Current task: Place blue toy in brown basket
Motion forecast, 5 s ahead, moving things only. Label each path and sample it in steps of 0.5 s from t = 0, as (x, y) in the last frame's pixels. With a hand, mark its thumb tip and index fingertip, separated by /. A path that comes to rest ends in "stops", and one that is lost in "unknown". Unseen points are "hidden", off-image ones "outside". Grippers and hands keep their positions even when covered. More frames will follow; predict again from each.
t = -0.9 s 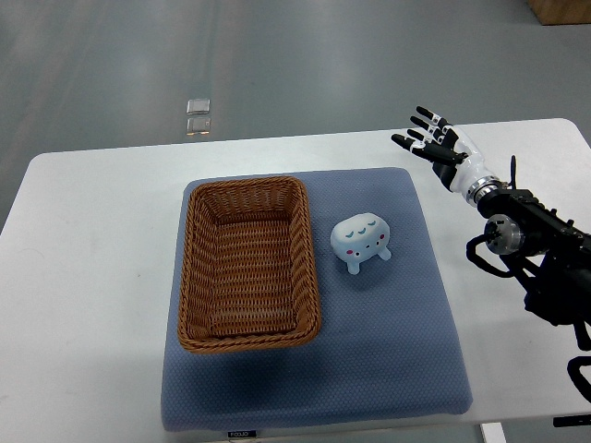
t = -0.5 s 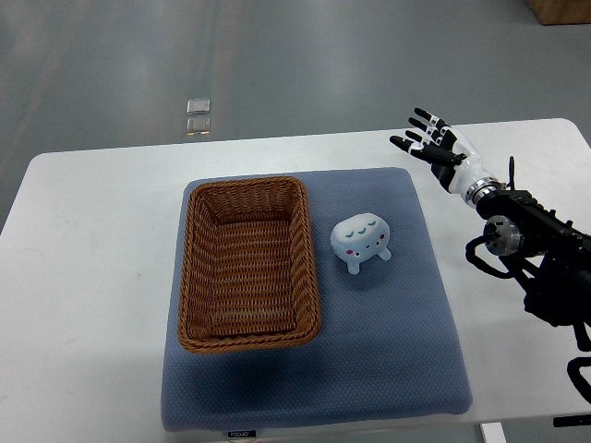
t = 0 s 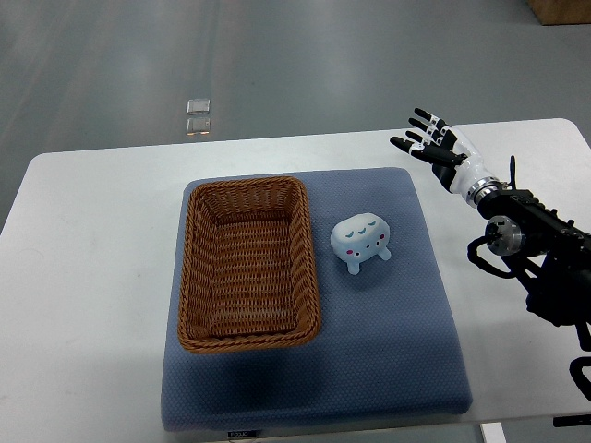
light blue plush toy: (360, 241) (360, 241) (360, 241) (360, 241) (360, 241) (360, 241) (360, 241) (364, 240) (326, 231) (259, 216) (228, 235)
right robot hand: (391, 140)/(416, 111) (392, 138)/(416, 108) (395, 135)/(418, 102) (388, 137)/(403, 92) (375, 154)/(362, 91) (370, 223)/(331, 169) (370, 257)/(321, 210) (371, 253)/(340, 213) (332, 239)/(309, 204) (267, 225)/(237, 191) (248, 230)/(196, 189)

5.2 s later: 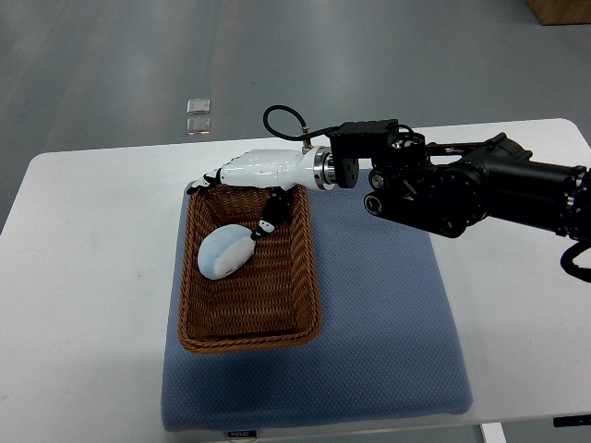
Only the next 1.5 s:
light blue plush toy: (226, 251) (263, 272) (245, 266) (241, 265)
right robot hand: (253, 237)/(188, 192) (299, 155)/(282, 85) (369, 137)/(389, 90) (388, 143)/(416, 110)

